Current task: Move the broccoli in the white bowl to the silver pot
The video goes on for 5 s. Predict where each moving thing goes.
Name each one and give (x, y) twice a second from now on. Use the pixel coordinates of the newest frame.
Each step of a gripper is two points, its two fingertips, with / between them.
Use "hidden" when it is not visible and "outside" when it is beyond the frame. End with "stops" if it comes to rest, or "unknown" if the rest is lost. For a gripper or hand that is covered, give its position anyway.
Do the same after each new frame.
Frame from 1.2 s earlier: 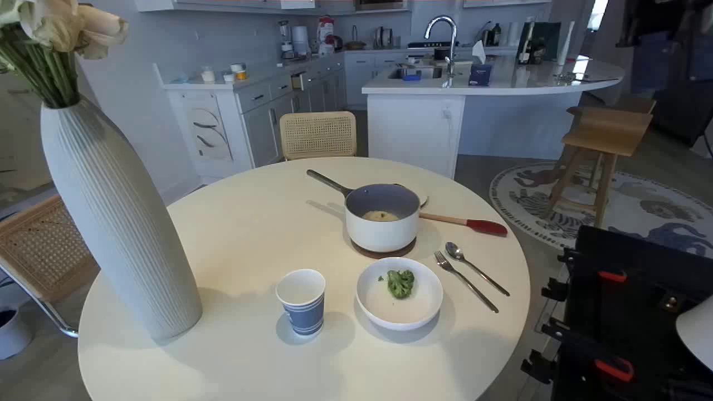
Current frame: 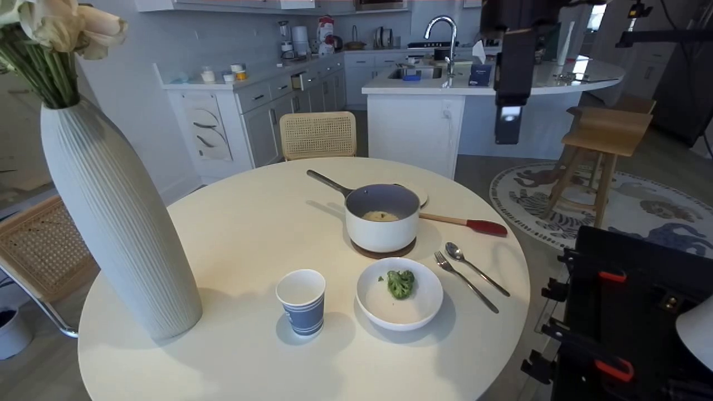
gripper: (498, 135)/(502, 143) (456, 171)/(457, 188) (439, 201)/(438, 223) (432, 223)/(431, 248) (424, 233)/(423, 258) (406, 240)/(405, 268) (397, 248)/(395, 277) (390, 260)/(387, 291) (391, 269)/(387, 301) (391, 273)/(387, 296) (387, 280)/(386, 287)

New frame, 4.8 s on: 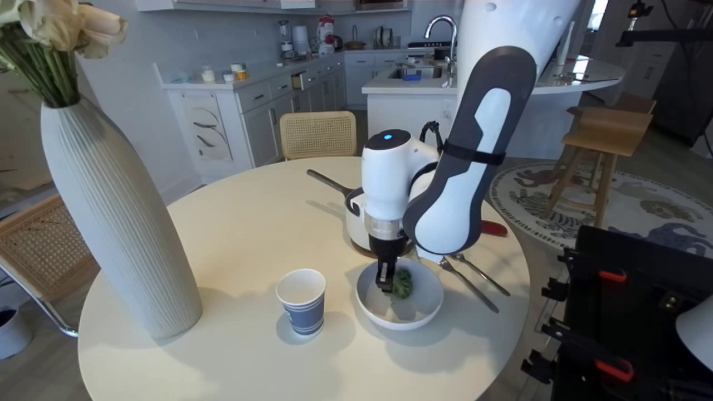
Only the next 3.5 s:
green broccoli floret: (399, 283) (404, 266) (410, 248) (402, 210) (382, 191) (369, 192) (373, 218) (373, 218)
gripper: (389, 278)/(386, 290) (387, 280)/(387, 281) (395, 251)/(395, 252) (391, 213)/(390, 214) (371, 190)/(370, 191) (359, 184)/(358, 185) (363, 180)/(349, 190) (378, 164)/(357, 179)

